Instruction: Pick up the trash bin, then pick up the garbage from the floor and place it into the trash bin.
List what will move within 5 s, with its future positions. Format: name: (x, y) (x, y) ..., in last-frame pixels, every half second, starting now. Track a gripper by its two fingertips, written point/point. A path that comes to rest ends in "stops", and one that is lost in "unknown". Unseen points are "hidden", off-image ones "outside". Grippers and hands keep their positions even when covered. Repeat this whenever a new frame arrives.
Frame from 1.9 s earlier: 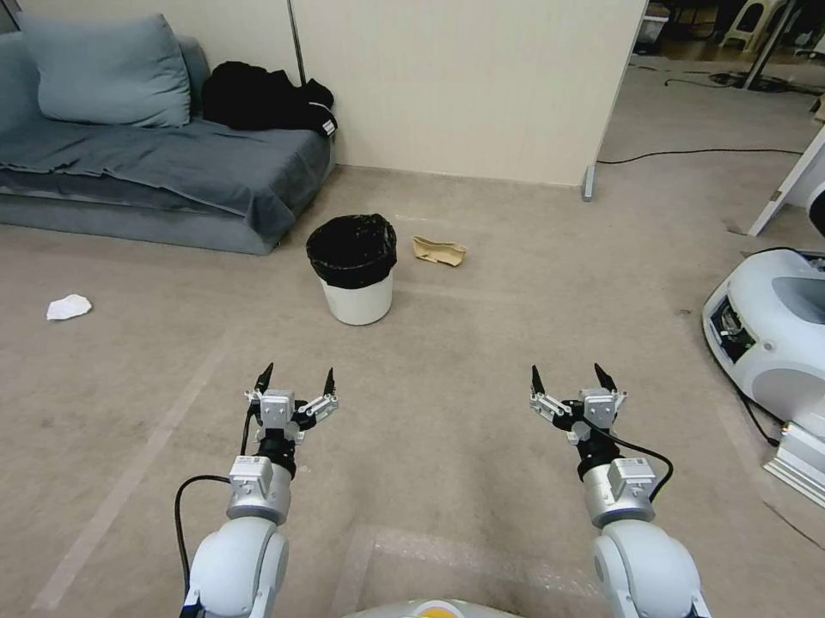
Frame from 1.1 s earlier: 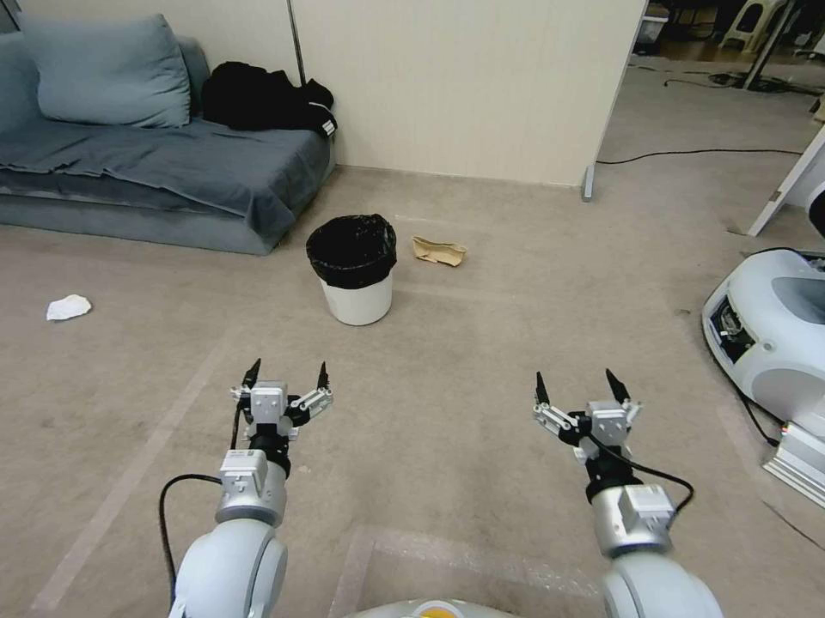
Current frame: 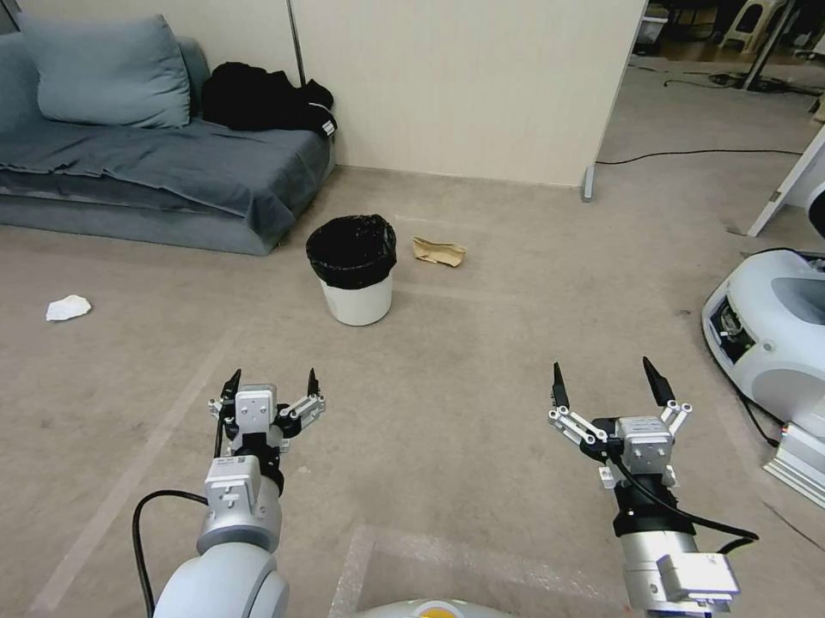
white trash bin with black liner: (352, 269) (348, 286) (343, 324) (332, 373) (323, 424) (321, 438) stops
brown paper bag: (438, 252) (440, 265) (444, 295) (445, 330) (446, 366) (448, 375) stops
robot's left gripper: (239, 373)/(311, 370) (239, 373)/(310, 370) (239, 374)/(310, 371) (243, 374)/(313, 372) (249, 369)/(318, 368) (243, 372)/(312, 371) (218, 376)/(289, 369) (215, 403)/(283, 392) (224, 426)/(287, 414) (220, 432)/(280, 418) (226, 440)/(283, 426)

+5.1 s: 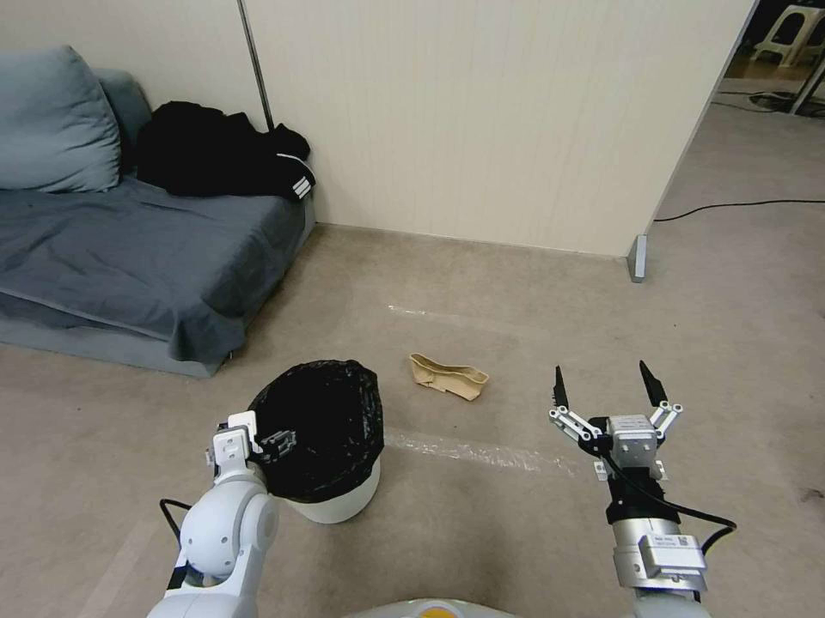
white trash bin with black liner: (318, 440) (321, 444) (330, 447) (343, 448) (335, 439) (320, 430) (324, 428) (327, 422) stops
robot's left gripper: (227, 442)/(283, 428) (248, 443)/(281, 435) (262, 444)/(278, 440) (276, 446)/(282, 444) (267, 427)/(268, 426) (243, 423)/(244, 422) (246, 411)/(247, 411) (248, 408)/(249, 408) stops
robot's right gripper: (639, 365)/(559, 370) (639, 366)/(558, 371) (646, 368)/(564, 372) (654, 361)/(569, 364) (645, 349)/(559, 354) (640, 334)/(552, 339) (648, 338)/(560, 341) (642, 341)/(556, 341) (629, 341)/(546, 344) (627, 344)/(544, 347) (624, 346)/(541, 350)

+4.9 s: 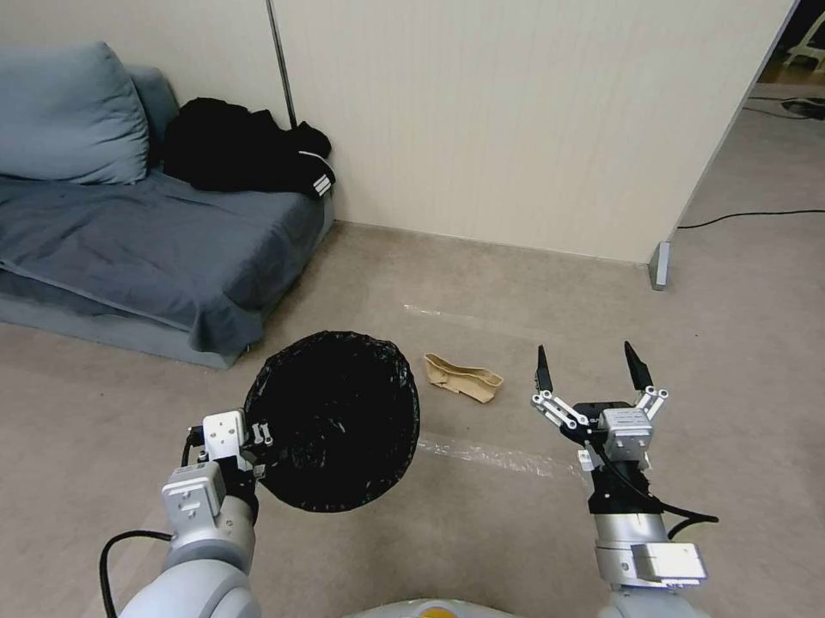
white trash bin with black liner: (331, 421) (329, 426) (327, 427) (327, 423) (325, 424) (321, 428) (318, 427) (315, 429) (314, 432) (316, 437) (319, 444)
brown paper bag: (463, 379) (464, 384) (468, 427) (469, 440) (469, 447) stops
robot's left gripper: (254, 406)/(255, 406) (251, 410)/(252, 409) (249, 412)/(250, 412) (248, 410)/(249, 410) (246, 408)/(247, 407) (243, 414)/(244, 413) (236, 409)/(237, 409) (236, 411)/(237, 411) (234, 416)/(235, 416) (238, 421)/(240, 421) (241, 427)/(242, 427)
robot's right gripper: (625, 346)/(543, 350) (620, 344)/(537, 351) (615, 342)/(533, 350) (609, 337)/(526, 349) (587, 308)/(514, 330) (506, 344)/(464, 385) (479, 401)/(455, 452) (476, 421)/(456, 472) (476, 429)/(454, 473) (485, 437)/(461, 474) (489, 437)/(466, 473)

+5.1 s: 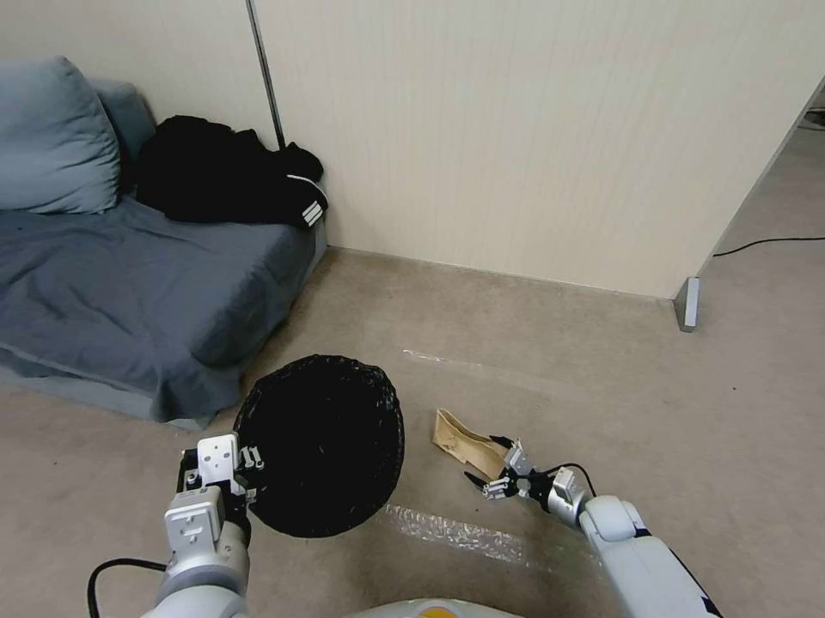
brown paper bag: (473, 445) (474, 444) (469, 447) (466, 451) (466, 450) (440, 398) (407, 333) (334, 385) (328, 411) (338, 445) (343, 466)
robot's left gripper: (240, 428)/(242, 428) (241, 427)/(242, 427) (242, 425)/(243, 425) (245, 425)/(246, 425) (246, 426)/(247, 425) (249, 425)/(250, 425) (254, 428)/(255, 428) (260, 425)/(261, 425) (261, 426)/(262, 425) (259, 420)/(260, 420) (259, 419)/(260, 418)
robot's right gripper: (490, 439)/(466, 474) (493, 444)/(469, 478) (487, 447)/(469, 470) (482, 453)/(477, 459) (481, 455)/(481, 455) (485, 398)/(485, 398) (449, 328)/(449, 328) (368, 388)/(368, 388) (348, 422)/(348, 423) (363, 414)/(347, 436) (382, 396)/(342, 453)

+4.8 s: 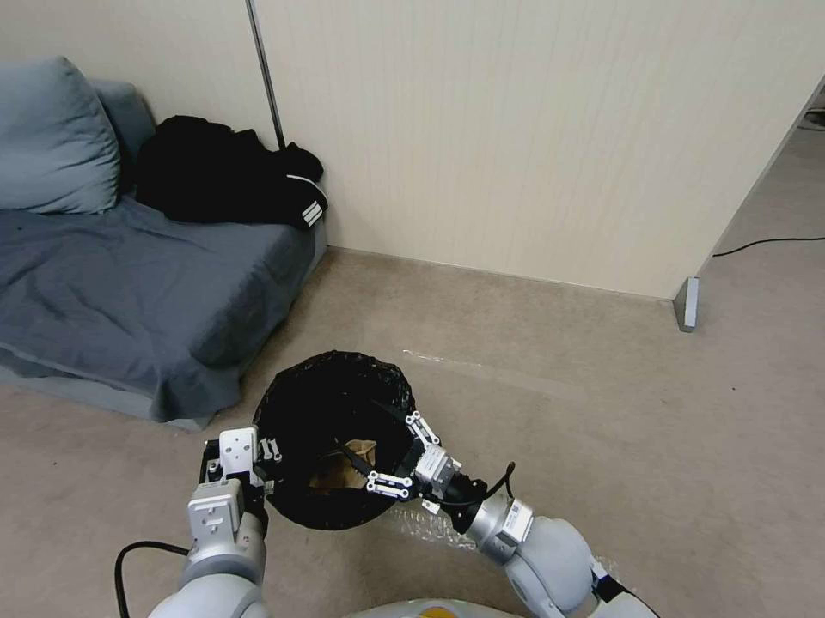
robot's right gripper: (373, 405)/(343, 447) (410, 341)/(355, 402) (505, 345)/(434, 371) (516, 378)/(448, 395) (521, 362)/(452, 378) (526, 353)/(459, 371) (532, 345)/(464, 367) stops

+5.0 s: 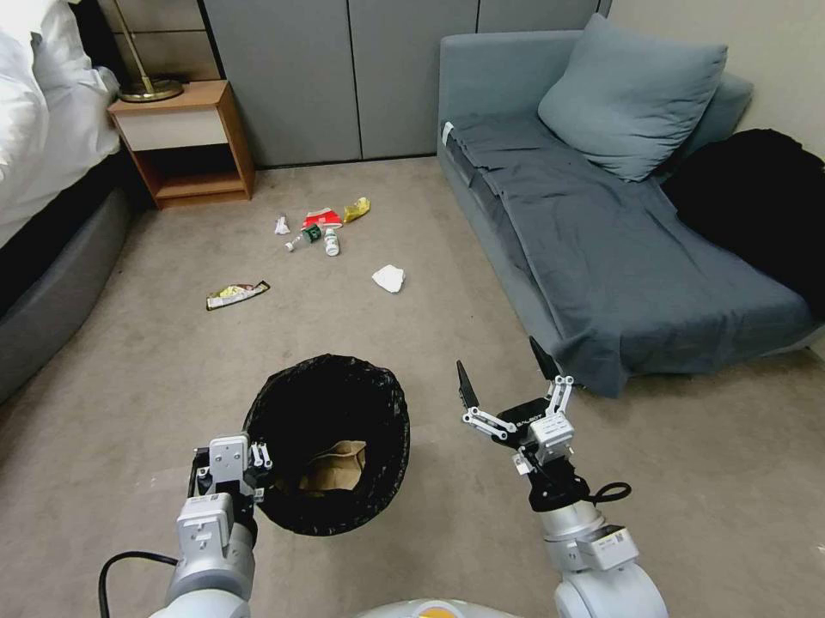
robot's right gripper: (530, 341)/(460, 365) (528, 343)/(459, 368) (527, 345)/(458, 370) (525, 344)/(457, 369) (522, 344)/(453, 370) (522, 344)/(452, 372) (521, 343)/(451, 372) (519, 344)/(449, 374) (519, 345)/(449, 375) (513, 326)/(449, 349) (478, 318)/(428, 331)

